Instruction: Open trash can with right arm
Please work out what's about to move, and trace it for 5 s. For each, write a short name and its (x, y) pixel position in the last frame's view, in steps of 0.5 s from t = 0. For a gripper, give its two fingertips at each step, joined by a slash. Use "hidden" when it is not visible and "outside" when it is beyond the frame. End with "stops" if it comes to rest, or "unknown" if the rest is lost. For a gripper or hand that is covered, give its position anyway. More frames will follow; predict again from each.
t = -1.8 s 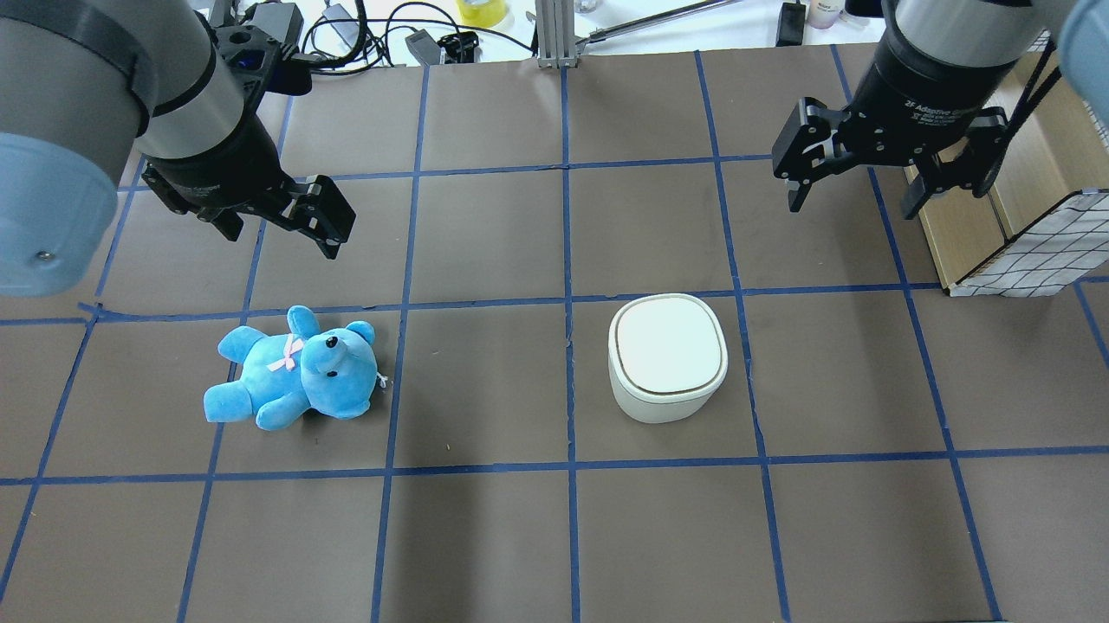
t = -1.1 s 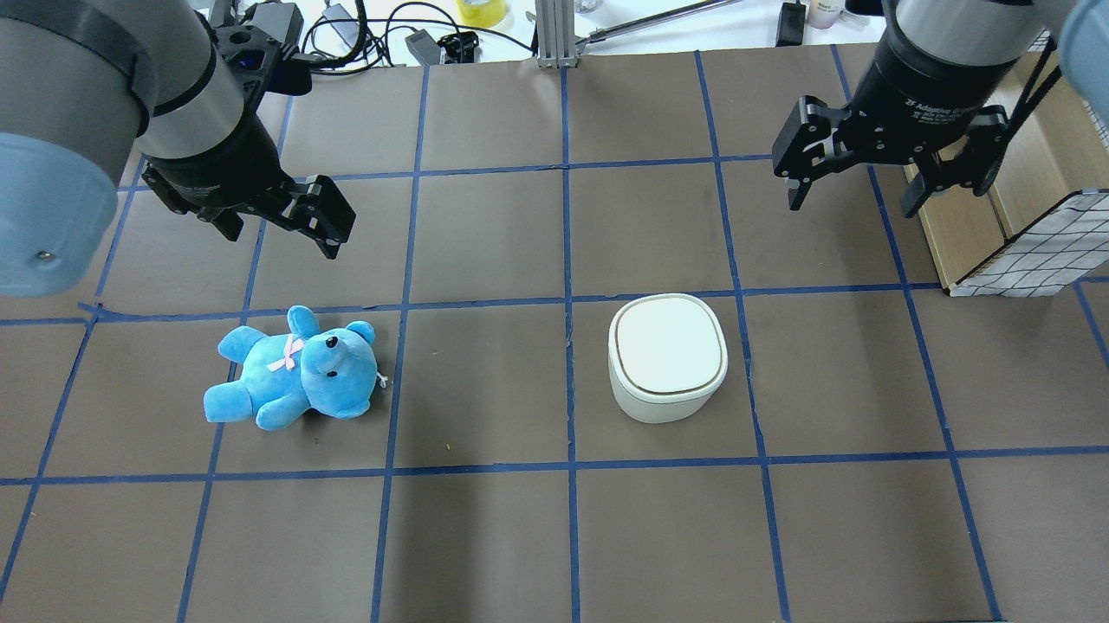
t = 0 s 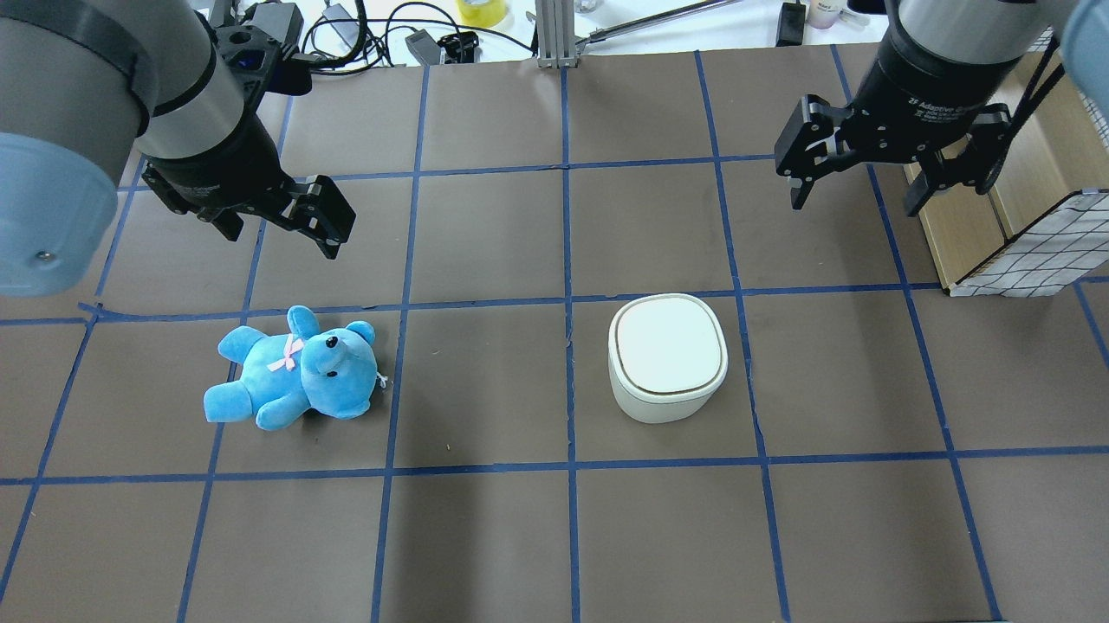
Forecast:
right gripper: (797, 208)/(910, 215) (794, 209)/(906, 216) (790, 211)/(903, 218) (793, 213)/(904, 218) (794, 214)/(905, 220) (790, 221)/(900, 226) (788, 226)/(895, 231) (795, 231)/(880, 235) (813, 244)/(852, 245) (820, 258)/(831, 258) (772, 294)/(781, 294)

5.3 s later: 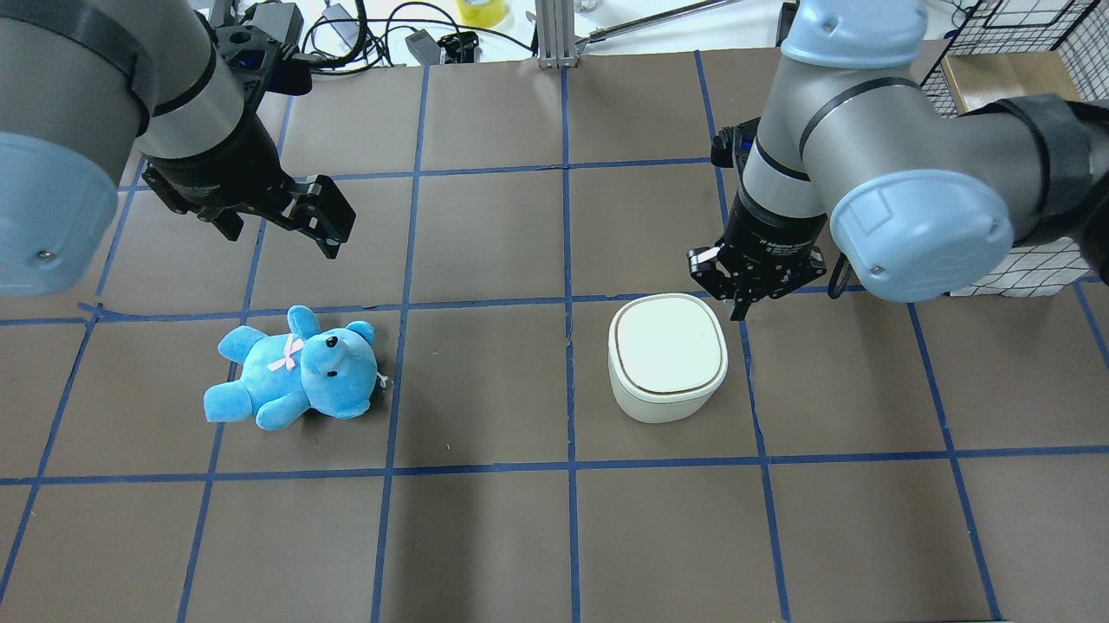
right gripper: (735, 318)/(742, 318) (717, 329)/(724, 329) (705, 337)/(712, 337) (703, 340)/(711, 340) (702, 341)/(710, 341) (702, 341)/(710, 341) (702, 343)/(710, 343) (702, 341)/(710, 341) (719, 305)/(727, 305) (740, 268)/(750, 268) (755, 243)/(786, 243)

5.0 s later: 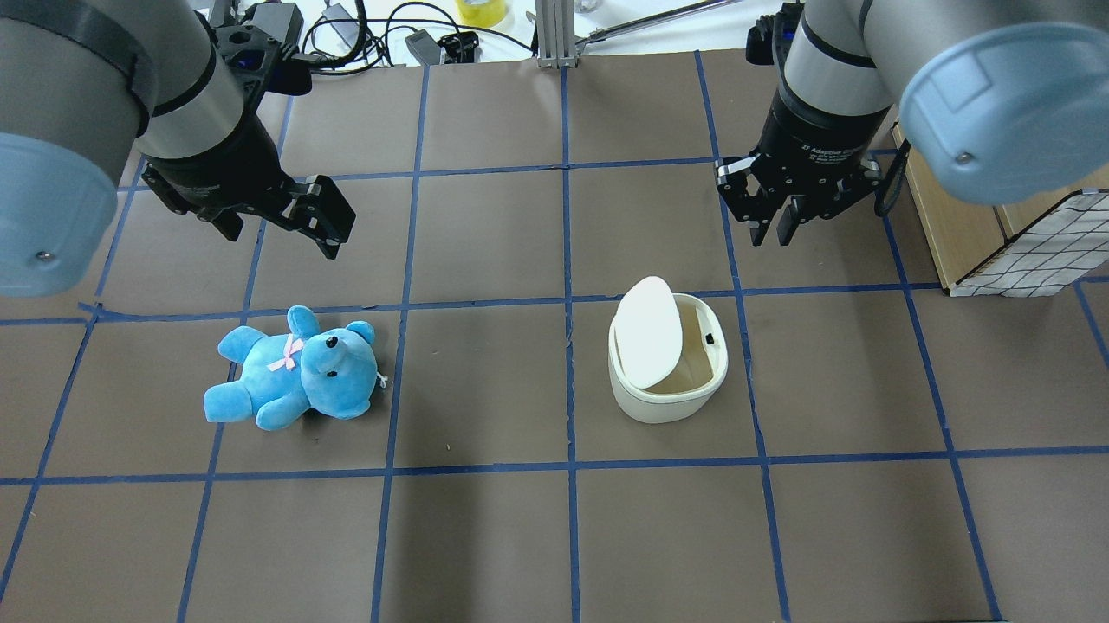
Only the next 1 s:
right gripper: (756, 244)/(783, 244) (757, 228)/(845, 227) (773, 215)/(879, 216)

